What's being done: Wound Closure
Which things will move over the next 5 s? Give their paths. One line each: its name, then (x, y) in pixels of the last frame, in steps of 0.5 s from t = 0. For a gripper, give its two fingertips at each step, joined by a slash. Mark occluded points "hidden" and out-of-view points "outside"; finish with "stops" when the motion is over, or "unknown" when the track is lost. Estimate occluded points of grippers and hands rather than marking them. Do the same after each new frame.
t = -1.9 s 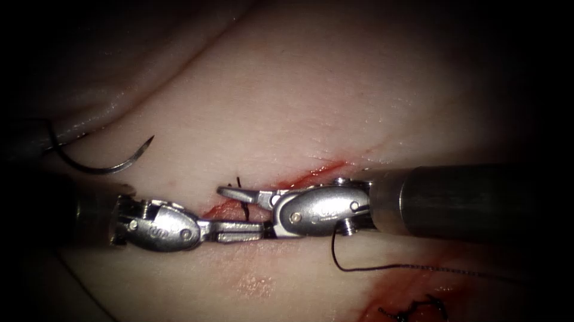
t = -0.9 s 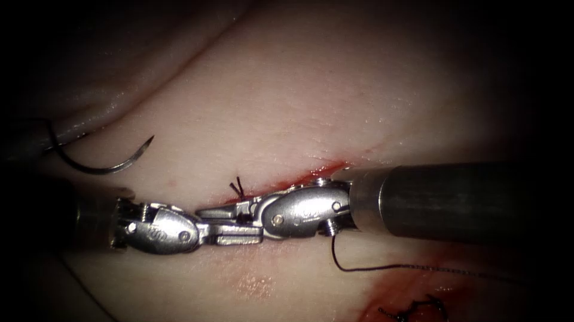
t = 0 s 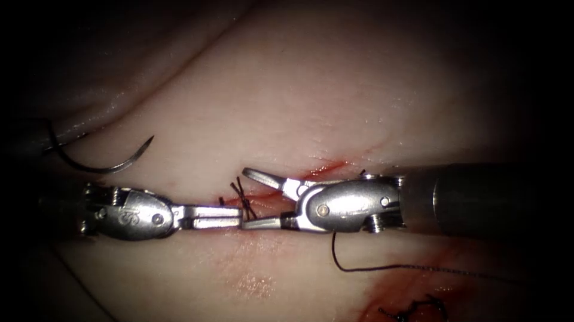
curved suture needle: (100, 161) (100, 161) (100, 161) (100, 161) (100, 161) (100, 161) (100, 161) (100, 161) (100, 161) (141, 130) (182, 120)
long black suture thread: (36, 224) (36, 224) (36, 224) (36, 224) (36, 224) (36, 224) (36, 224) (36, 224) (36, 224) (65, 193) (98, 170)
small black suture scrap: (222, 204) (196, 104) hidden (222, 93) (213, 80) (216, 78) stops
left gripper: (241, 212)/(241, 222) (219, 106)/(220, 115) (231, 73)/(233, 80) (227, 85)/(238, 120) (174, 73)/(188, 118) (192, 67)/(202, 87) (151, 97)/(176, 147) (135, 120)/(166, 185) (131, 127)/(156, 185) (180, 125)/(191, 156) (225, 137)/(226, 152)
right gripper: (243, 171)/(242, 225) (309, 141)/(299, 197) (306, 140)/(295, 195) (298, 145)/(285, 199) (295, 148)/(281, 204) (295, 148)/(281, 203) (301, 148)/(287, 201) (309, 145)/(294, 199) (309, 146)/(294, 200) (317, 144)/(303, 199) (322, 140)/(311, 194)

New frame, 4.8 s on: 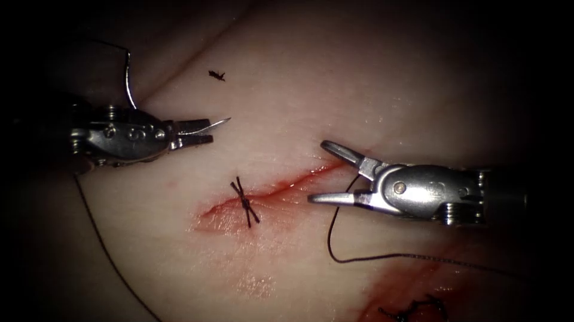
curved suture needle: (165, 111) (206, 134) (248, 158) (276, 176) (285, 186) (293, 183) (302, 172) (311, 161) (310, 159) (306, 156) (308, 148)
long black suture thread: (82, 174) (121, 164) (159, 154) (183, 150) (185, 157) (194, 158) (209, 156) (223, 154) (226, 158) (228, 162) (234, 162)
left gripper: (210, 123)/(213, 139) (247, 157)/(246, 172) (284, 190)/(279, 205) (310, 215)/(302, 229) (317, 227)/(309, 241) (321, 222)/(314, 238) (322, 206)/(317, 223) (323, 190)/(320, 209) (325, 188)/(322, 208) (325, 187)/(321, 205) (326, 183)/(322, 197)
right gripper: (322, 143)/(309, 199) (323, 135)/(314, 187) (324, 127)/(320, 174) (311, 123)/(311, 169) (277, 127)/(279, 173) (270, 124)/(272, 163) (282, 119)/(282, 143) (294, 113)/(292, 124) (295, 115)/(292, 122) (297, 116)/(291, 129) (300, 114)/(291, 135)

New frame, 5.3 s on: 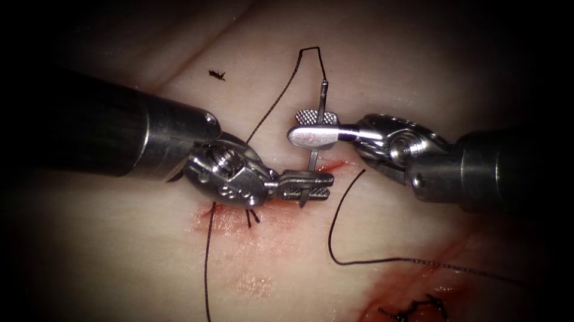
curved suture needle: (315, 145) (322, 150) (304, 159) (292, 147) (284, 140) (275, 137) (268, 154) (271, 171) (273, 182) (275, 191) (275, 198)
long black suture thread: (239, 159) (245, 152) (227, 157) (221, 159) (217, 160) (212, 165) (208, 181) (211, 190) (214, 195) (216, 199) (219, 202)
small black suture scrap: (216, 76) (216, 76) (216, 76) (216, 76) (216, 76) (216, 76) (218, 76) (222, 81) (225, 88) (228, 95) (231, 100)
left gripper: (334, 180)/(329, 194) (303, 137)/(309, 228) (310, 199)/(311, 226) (302, 204)/(304, 212) (282, 194)/(284, 201) (282, 199)/(284, 205) (278, 201)/(281, 208) (266, 228)/(268, 235) (260, 233)/(261, 241) (255, 232)/(256, 239) (252, 231)/(253, 238)
right gripper: (296, 117)/(288, 136) (303, 113)/(299, 125) (283, 114)/(282, 131) (273, 104)/(271, 122) (265, 101)/(262, 118) (254, 103)/(252, 119) (242, 124)/(242, 138) (246, 146)/(247, 160) (250, 159)/(250, 172) (253, 170)/(253, 183) (252, 178)/(253, 192)

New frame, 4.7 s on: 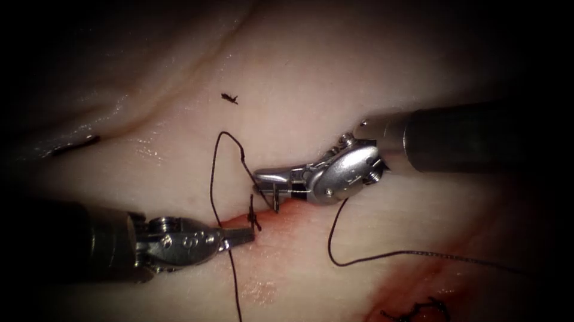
curved suture needle: (276, 195) (275, 201) (274, 207) (274, 212) (279, 216) (283, 221) (286, 223) (288, 234) (287, 233) (283, 214) (284, 192)
long black suture thread: (217, 200) (220, 203) (222, 205) (224, 207) (226, 210) (227, 213) (226, 212) (222, 209) (221, 207) (212, 197) (208, 189)
small black suture scrap: (230, 98) (231, 102) (233, 106) (234, 111) (236, 113) (237, 116) (236, 116) (235, 111) (233, 106) (228, 93) (224, 86)
short black suture thread: (392, 248) (393, 252) (394, 255) (395, 258) (399, 258) (403, 258) (404, 234) (406, 203) (404, 221) (391, 273) (385, 278)
left gripper: (253, 232)/(254, 239) (252, 231)/(253, 238) (251, 231)/(252, 238) (250, 231)/(251, 237) (250, 231)/(251, 238) (250, 232)/(251, 238) (250, 232)/(251, 238) (250, 232)/(251, 238) (254, 232)/(255, 238) (267, 232)/(269, 239) (275, 229)/(276, 236)
right gripper: (254, 174)/(254, 188) (252, 181)/(252, 195) (249, 188)/(250, 201) (249, 194)/(250, 208) (254, 200)/(255, 213) (260, 205)/(261, 219) (262, 207)/(264, 221) (265, 225)/(267, 236) (265, 222)/(267, 234) (263, 196)/(264, 210) (265, 170)/(263, 185)

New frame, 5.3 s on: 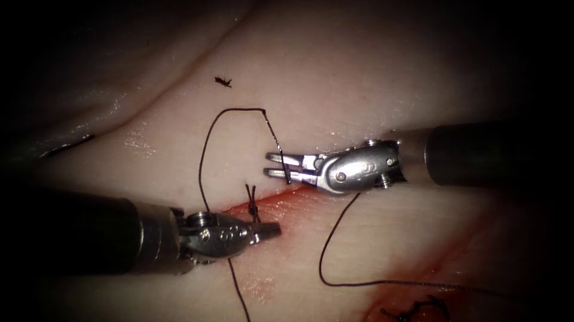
curved suture needle: (285, 180) (284, 174) (282, 175) (283, 177) (287, 187) (290, 198) (291, 204) (284, 196) (283, 189) (285, 195) (287, 203)
long black suture thread: (208, 185) (215, 177) (220, 176) (220, 174) (217, 176) (213, 179) (211, 181) (209, 178) (210, 177) (207, 177) (204, 176)
short black suture thread: (386, 275) (385, 273) (383, 282) (381, 285) (381, 288) (381, 290) (381, 292) (380, 289) stops
right gripper: (266, 156)/(264, 171) (264, 139)/(262, 155) (259, 130)/(256, 146) (257, 123)/(254, 140) (258, 139)/(257, 154) (260, 155)/(260, 168) (262, 161)/(262, 177) (263, 124)/(260, 161) (261, 130)/(259, 148) (268, 137)/(267, 154) (276, 142)/(277, 166)

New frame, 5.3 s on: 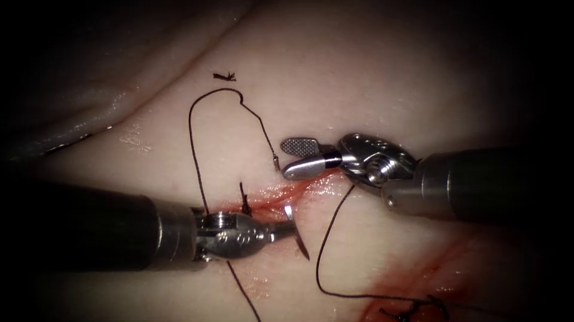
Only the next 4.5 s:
curved suture needle: (289, 208) (286, 212) (286, 205) (293, 202) stops
left gripper: (294, 224)/(296, 232) (295, 218)/(296, 243) (284, 220)/(285, 250) (297, 211)/(299, 236) (308, 205)/(310, 222) (303, 202)/(306, 228) (299, 194)/(304, 245) (313, 197)/(317, 246) (320, 196)/(325, 241) (325, 196)/(330, 238)
right gripper: (281, 145)/(283, 174) (302, 135)/(306, 164) (300, 136)/(302, 165) (295, 139)/(297, 168) (293, 140)/(296, 169) (300, 137)/(303, 165) stops

